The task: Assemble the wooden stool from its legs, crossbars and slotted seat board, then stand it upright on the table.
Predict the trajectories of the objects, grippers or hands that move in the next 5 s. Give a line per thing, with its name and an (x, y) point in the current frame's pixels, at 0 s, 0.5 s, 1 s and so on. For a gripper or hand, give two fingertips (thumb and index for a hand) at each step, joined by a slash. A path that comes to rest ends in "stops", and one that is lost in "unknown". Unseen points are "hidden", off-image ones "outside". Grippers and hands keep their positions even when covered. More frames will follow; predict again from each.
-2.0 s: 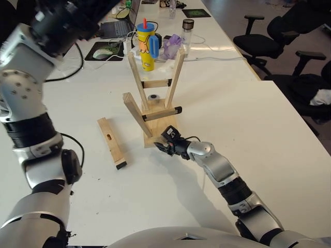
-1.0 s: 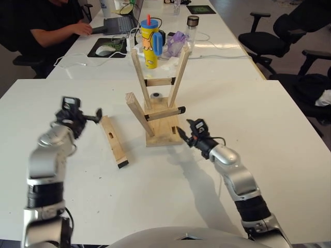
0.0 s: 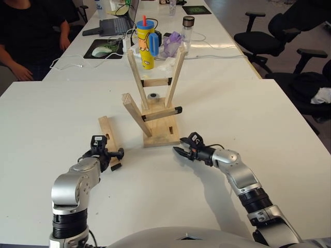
wooden stool frame with slotted seat: (156, 106) (146, 108) (151, 107) (154, 106) (150, 106) stops
wooden leg with slot: (110, 143) (108, 144) (106, 134) (112, 115) (147, 57) (220, 49) (198, 133) (198, 141) (200, 148) (201, 143) (203, 119)
left gripper: (98, 147)/(122, 149) (91, 148)/(113, 150) (95, 142)/(110, 142) (105, 126)/(116, 125) (136, 66)/(153, 69) (178, 82)/(194, 95) (170, 144)/(176, 158) (171, 151)/(177, 167) (173, 156)/(179, 173) (174, 150)/(180, 165) (158, 143)/(166, 156)
right gripper: (173, 147)/(179, 139) (160, 157)/(166, 148) (168, 150)/(175, 143) (173, 146)/(181, 140) (168, 153)/(175, 145) (184, 160)/(189, 151) (258, 121)/(236, 115) (229, 126)/(224, 119) (220, 131)/(206, 122) (216, 124)/(210, 119) (211, 106)/(210, 100)
hand on the left: (31, 73)/(33, 80) (25, 68)/(26, 73) (20, 75)/(20, 80) (17, 82)/(16, 86) outside (44, 73)/(43, 79) (89, 25)/(94, 29) stops
hand on the right: (62, 45)/(66, 50) (56, 45)/(64, 48) (60, 48)/(66, 50) (63, 50)/(68, 52) outside outside (81, 11)/(85, 10) (96, 24)/(104, 24) stops

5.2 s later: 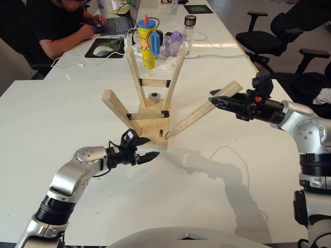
wooden stool frame with slotted seat: (148, 106) (148, 106) (147, 107) (146, 107) (145, 108) (141, 108) (140, 109) (138, 109) stops
wooden leg with slot: (203, 110) (189, 109) (181, 109) (174, 109) (170, 110) (164, 111) (161, 112) (159, 112) stops
left gripper: (151, 140)/(160, 153) (148, 138)/(160, 150) (148, 137)/(161, 149) (147, 136)/(160, 148) (146, 137)/(159, 148) (147, 138)/(159, 151) (139, 95)/(131, 87) (141, 86)/(125, 68) (147, 105)/(140, 91) (142, 121)/(153, 129) (134, 131)/(148, 137)
right gripper: (208, 99)/(210, 92) (191, 101)/(193, 92) (180, 105)/(180, 94) (170, 106)/(170, 94) (165, 108)/(164, 97) (158, 110)/(158, 99) (155, 110)/(154, 100) (153, 111)/(150, 100) (152, 111)/(147, 100) stops
hand on the left: (90, 27)/(94, 31) (88, 27)/(92, 31) (88, 28)/(91, 32) (87, 30)/(91, 33) (87, 32)/(90, 35) (85, 35)/(89, 39) (86, 37)/(90, 41) (85, 38)/(89, 42) stops
hand on the right: (98, 22)/(105, 22) (97, 22)/(105, 23) (96, 23)/(104, 23) (96, 24)/(104, 25) (95, 26)/(103, 27) (93, 30)/(101, 31) (95, 32)/(102, 34) (95, 33)/(102, 34) (94, 33)/(102, 34) (93, 32)/(100, 33) (92, 33)/(99, 34)

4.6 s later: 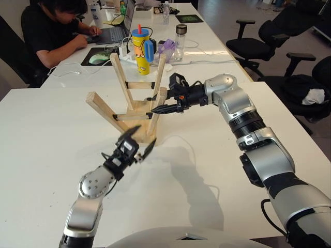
wooden stool frame with slotted seat: (136, 108) (136, 108) (137, 107) (138, 107) (138, 106) (138, 106) (141, 107) (140, 107) (142, 105) (148, 104) (149, 104)
wooden leg with slot: (157, 112) (157, 112) (157, 112) (158, 111) (158, 111) (157, 112) (159, 112) (158, 112) (163, 109) (172, 106) (174, 106)
left gripper: (141, 125)/(156, 138) (132, 132)/(146, 137) (132, 132)/(147, 136) (133, 132)/(147, 135) (133, 131)/(147, 135) (133, 132)/(147, 135) (135, 132)/(149, 135) (134, 130)/(148, 133) (139, 134)/(152, 139) (132, 143)/(146, 149) (110, 126)/(120, 129)
right gripper: (151, 111)/(146, 99) (150, 111)/(146, 100) outside outside outside outside (174, 59)/(177, 57) (173, 120)/(175, 118) (154, 120)/(155, 118) (156, 135)/(158, 133) (181, 112)/(183, 111)
hand on the left: (83, 37)/(87, 40) (83, 38)/(87, 42) (84, 35)/(88, 39) (86, 32)/(89, 36) (86, 31)/(90, 34) (87, 33)/(90, 36) (91, 34)/(94, 38) (89, 32)/(93, 36) (89, 31)/(93, 34) (89, 28)/(92, 32) (88, 27)/(92, 31)
hand on the right: (92, 32)/(99, 33) (92, 33)/(99, 35) (93, 30)/(100, 32) (95, 28)/(102, 29) (96, 26)/(103, 27) (96, 28)/(103, 29) (100, 30)/(107, 31) (99, 28)/(106, 29) (98, 25)/(105, 26) (97, 22)/(104, 24) (97, 22)/(104, 23)

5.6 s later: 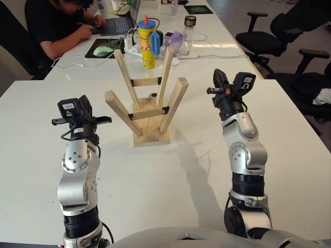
wooden stool frame with slotted seat: (149, 104) (147, 105) (142, 107) (139, 118) (159, 121) (175, 124) (174, 125) (172, 125) (170, 124) (167, 120) (158, 123)
wooden leg with slot: (174, 106) (172, 109) (165, 111) (158, 128) (153, 131) (148, 135) (145, 137) (143, 137) (138, 133) (136, 111) (133, 103)
left gripper: (80, 97)/(85, 95) (102, 103)/(107, 102) (57, 96)/(62, 94) (122, 159)/(124, 161) (132, 149)/(134, 152) (140, 139)/(141, 142) (127, 147)/(129, 149) (126, 158)/(128, 160) (133, 156)/(135, 158) (127, 152)/(128, 154) (114, 141)/(115, 144)
right gripper: (215, 70)/(218, 69) (180, 101)/(183, 99) (176, 95)/(178, 93) (144, 104)/(145, 102) (151, 111)/(153, 109) (157, 122)/(158, 120) (183, 149)/(185, 147) (209, 157)/(210, 155) (203, 151)/(205, 149) (206, 145)/(207, 143) (202, 142)/(204, 139)
hand on the left: (88, 27)/(92, 31) (87, 27)/(91, 31) (87, 27)/(91, 31) (92, 26)/(96, 30) (75, 18)/(78, 22) (59, 11)/(63, 15) (65, 25)/(69, 29) (68, 32)/(72, 37) (73, 40)/(77, 43) (71, 41)/(75, 45) (54, 52)/(57, 56)
hand on the right: (97, 22)/(104, 23) (96, 22)/(103, 24) (96, 22)/(103, 24) (96, 22)/(103, 23) (97, 21)/(105, 21) (98, 20)/(105, 19) (88, 22)/(94, 22) (79, 27)/(84, 29) (78, 32)/(82, 33) (78, 32)/(82, 34) outside

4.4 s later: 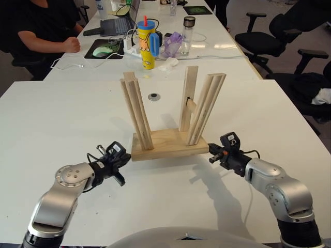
wooden stool frame with slotted seat: (169, 120) (158, 123) (156, 124) (153, 125) (152, 125) (153, 125) (153, 125) (153, 125) (154, 124) (154, 123) (153, 128)
wooden leg with slot: (137, 114) (134, 103) (131, 104) (128, 105) (126, 105) (127, 105) (127, 105) (127, 105) (127, 103) (128, 100) hidden
left gripper: (130, 154)/(131, 157) (115, 140)/(116, 142) (111, 147)/(114, 152) (107, 154)/(112, 162) (104, 154)/(109, 165) (101, 145)/(106, 157) (107, 137)/(112, 152) (114, 136)/(118, 152) (115, 136)/(120, 149) (113, 132)/(117, 140) (106, 123)/(109, 120)
right gripper: (207, 146)/(208, 144) (202, 142)/(203, 139) (204, 144)/(209, 139) (206, 146)/(214, 140) (205, 148)/(215, 139) (200, 149)/(210, 137) (195, 156)/(201, 139) (188, 154)/(192, 138) (186, 147)/(191, 136) (191, 140)/(196, 133) (207, 119)/(206, 124)
hand on the left: (75, 39)/(79, 43) (55, 50)/(58, 54) (48, 61)/(51, 64) (42, 71)/(44, 75) (40, 77)/(41, 81) (43, 77)/(44, 81) (49, 72)/(49, 76) (50, 72)/(48, 76) outside outside outside

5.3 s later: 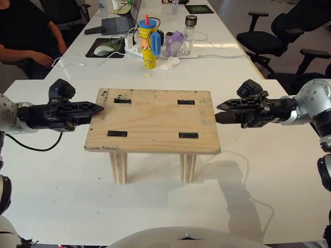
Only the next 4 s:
wooden stool frame with slotted seat: (153, 131) (147, 125) (145, 123) (146, 112) (144, 67) (141, 63) stops
left gripper: (101, 118)/(104, 109) (85, 137)/(88, 135) (93, 163)/(95, 164) (121, 165)/(122, 167) (130, 97)/(131, 99) (133, 96)/(135, 96) (132, 77)/(135, 77) (150, 80)/(153, 80) (165, 82)/(168, 82)
right gripper: (216, 107)/(212, 118) (217, 144)/(219, 146) (202, 163)/(205, 161) (178, 154)/(180, 152) (177, 101)/(179, 99) (192, 93)/(194, 92) (186, 91)/(189, 90) (182, 92)/(185, 91) (179, 92)/(182, 91)
hand on the left: (51, 58)/(52, 65) (35, 66)/(35, 73) (28, 70)/(28, 76) (28, 70)/(28, 76) (29, 69)/(28, 75) (36, 64)/(37, 68) (71, 43)/(77, 42) (85, 46)/(92, 45) (97, 49)/(104, 48)
hand on the right: (61, 52)/(65, 54) (48, 63)/(52, 66) (42, 68)/(47, 71) (43, 68)/(48, 72) (47, 63)/(53, 67) (59, 54)/(64, 56) outside outside outside

